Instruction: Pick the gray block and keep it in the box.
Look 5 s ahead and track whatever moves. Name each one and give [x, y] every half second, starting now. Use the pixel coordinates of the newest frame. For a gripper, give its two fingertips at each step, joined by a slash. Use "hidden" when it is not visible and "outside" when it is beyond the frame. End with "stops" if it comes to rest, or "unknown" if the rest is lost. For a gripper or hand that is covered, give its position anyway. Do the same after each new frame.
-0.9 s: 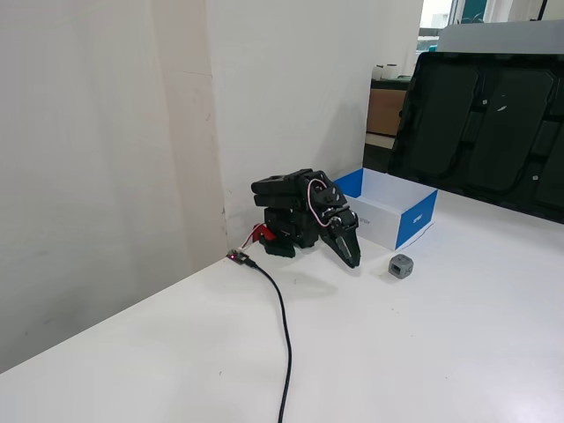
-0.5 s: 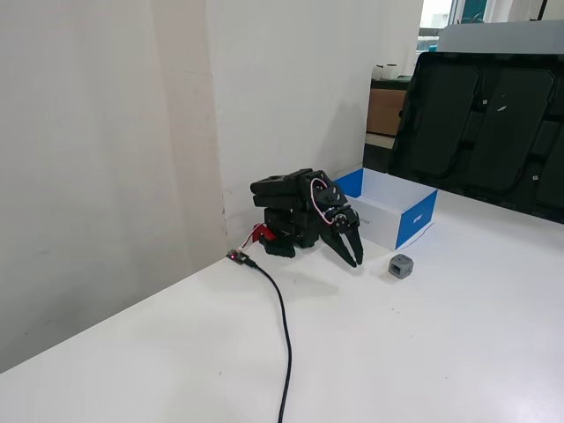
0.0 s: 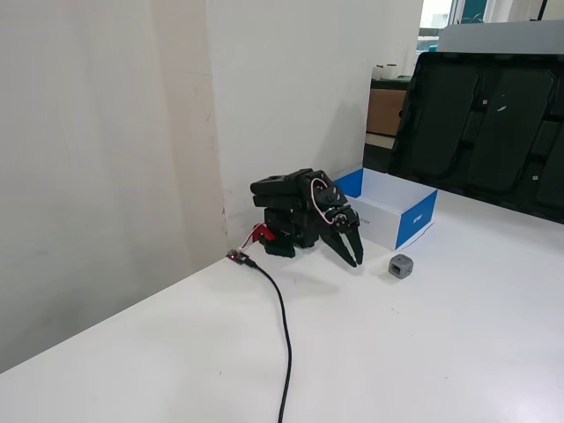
gray block: [401, 266] [401, 266] [401, 266] [401, 266] [401, 266] [399, 265] [397, 264] [412, 240] [415, 191] [394, 190] hidden
gripper: [357, 266]/[357, 266] [364, 254]/[364, 254] [375, 248]/[375, 248] [391, 245]/[396, 245] [393, 247]/[416, 254] [392, 261]/[415, 272] [391, 265]/[402, 271] [398, 259]/[409, 264] [411, 201]/[424, 200] [383, 174]/[396, 169] [382, 190]/[398, 186]

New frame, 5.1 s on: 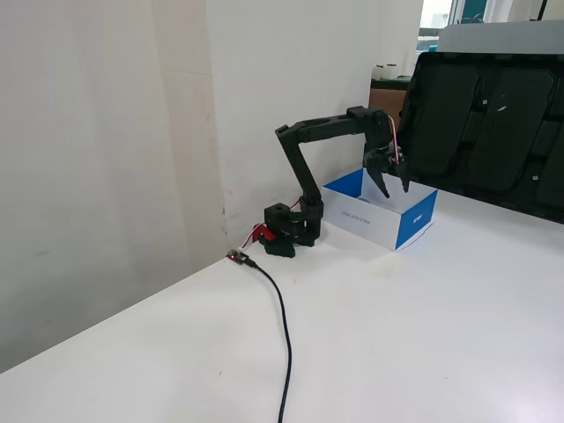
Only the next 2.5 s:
gripper: [386, 197]/[399, 194] [396, 234]/[396, 234] [377, 261]/[377, 261] [368, 264]/[368, 264] [361, 267]/[361, 267] [361, 267]/[361, 267]

